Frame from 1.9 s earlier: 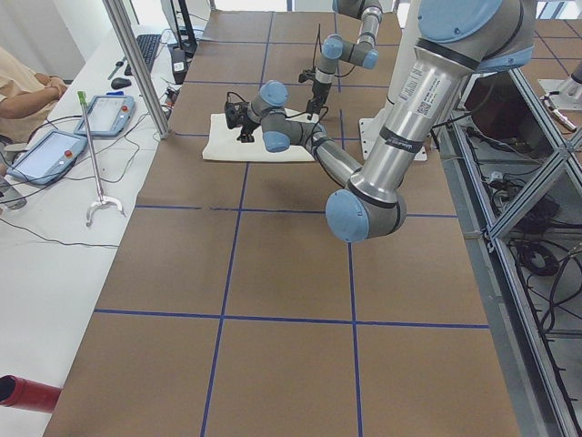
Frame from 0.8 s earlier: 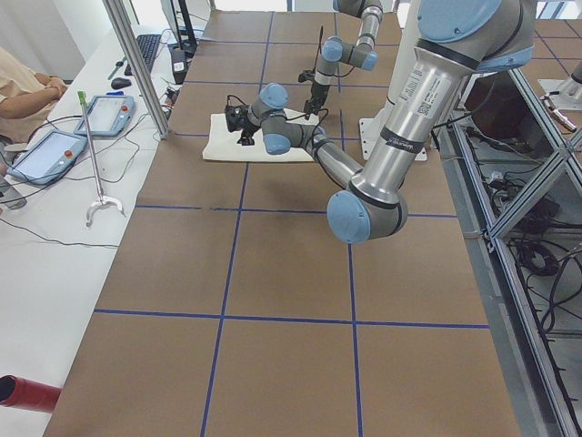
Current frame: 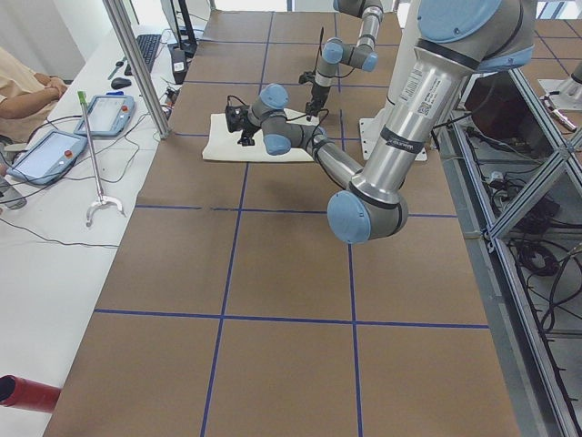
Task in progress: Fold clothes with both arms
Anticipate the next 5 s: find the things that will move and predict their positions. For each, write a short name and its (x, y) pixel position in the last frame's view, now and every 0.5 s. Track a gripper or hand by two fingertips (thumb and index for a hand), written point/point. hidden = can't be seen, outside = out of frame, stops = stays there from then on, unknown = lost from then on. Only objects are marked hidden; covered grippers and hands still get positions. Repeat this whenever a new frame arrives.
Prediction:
robot's left gripper: (239, 143)/(237, 131) (239, 143)/(237, 131) (239, 143)/(237, 132) (241, 146)/(238, 134) (259, 143)/(255, 132) (303, 153)/(296, 142) (319, 160)/(311, 150) (323, 162)/(316, 154) (320, 151)/(319, 151) (331, 140)/(330, 140) (340, 129)/(340, 129)
robot's right gripper: (309, 121)/(314, 118) (309, 121)/(314, 118) (311, 121)/(314, 119) (312, 120)/(312, 119) (312, 116)/(313, 116) (313, 115)/(313, 115) (313, 115)/(314, 114) (313, 115)/(314, 114) (313, 115)/(314, 114) (319, 110)/(319, 110) (327, 99)/(327, 99)

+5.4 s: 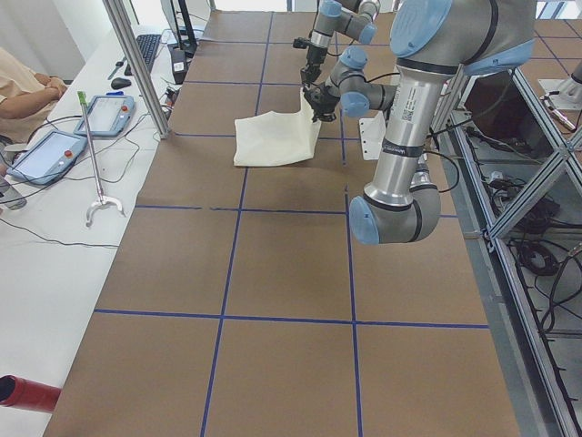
cream cloth garment: (277, 136) (271, 137) (264, 138) (259, 138) stops
robot's left gripper: (312, 121)/(312, 121) (278, 127)/(278, 127) (250, 137)/(250, 137) (233, 143)/(233, 143) (234, 147)/(232, 142) (242, 156)/(242, 156) (254, 161)/(254, 161) (262, 158)/(262, 158) (270, 155)/(270, 155) (278, 162)/(278, 162) (270, 152)/(270, 152)
robot's right gripper: (303, 92)/(303, 92) (270, 98)/(270, 98) (257, 110)/(257, 110) (250, 117)/(251, 117) stops

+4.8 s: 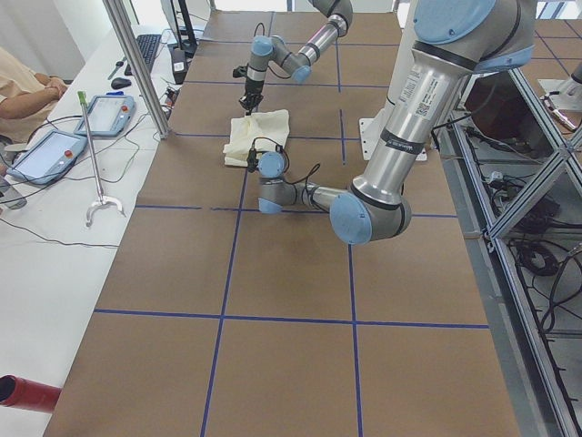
robot's left gripper: (278, 159)/(278, 159) (261, 143)/(261, 143) (265, 141)/(265, 141) (270, 151)/(270, 151) (271, 159)/(271, 158) (273, 163)/(273, 163) (276, 163)/(276, 163) (277, 158)/(277, 158) (277, 157)/(277, 157) (277, 157)/(277, 157) (272, 158)/(272, 158)
robot's right gripper: (248, 116)/(248, 116) (247, 116)/(248, 116) (247, 116)/(248, 116) (247, 116)/(248, 116) (247, 116)/(248, 116) (244, 115)/(249, 113) (241, 109)/(253, 104) (253, 121)/(262, 117) (257, 123)/(257, 123) (242, 115)/(242, 115) (231, 100)/(231, 100)

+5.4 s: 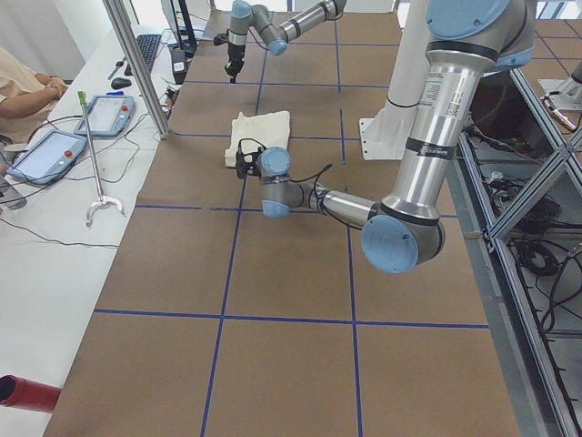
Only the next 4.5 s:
human hand on the left: (59, 80)/(66, 87) (59, 80)/(66, 87) (59, 80)/(66, 87) (59, 80)/(66, 87) (59, 80)/(66, 87) (59, 80)/(66, 87) (59, 80)/(66, 87) (59, 80)/(66, 87) (54, 76)/(61, 83) (40, 63)/(45, 69)
robot's left gripper: (258, 168)/(258, 168) (238, 216)/(238, 216) (212, 271)/(212, 271) (221, 300)/(229, 284) (262, 321)/(272, 289) (268, 318)/(278, 286) (274, 309)/(283, 277) (278, 298)/(287, 267) (280, 302)/(289, 271) (280, 304)/(289, 273)
robot's right gripper: (233, 82)/(233, 82) (250, 44)/(250, 44) (271, 23)/(271, 23) (284, 18)/(285, 15) (290, 13)/(290, 6) (295, 12)/(295, 6) stops

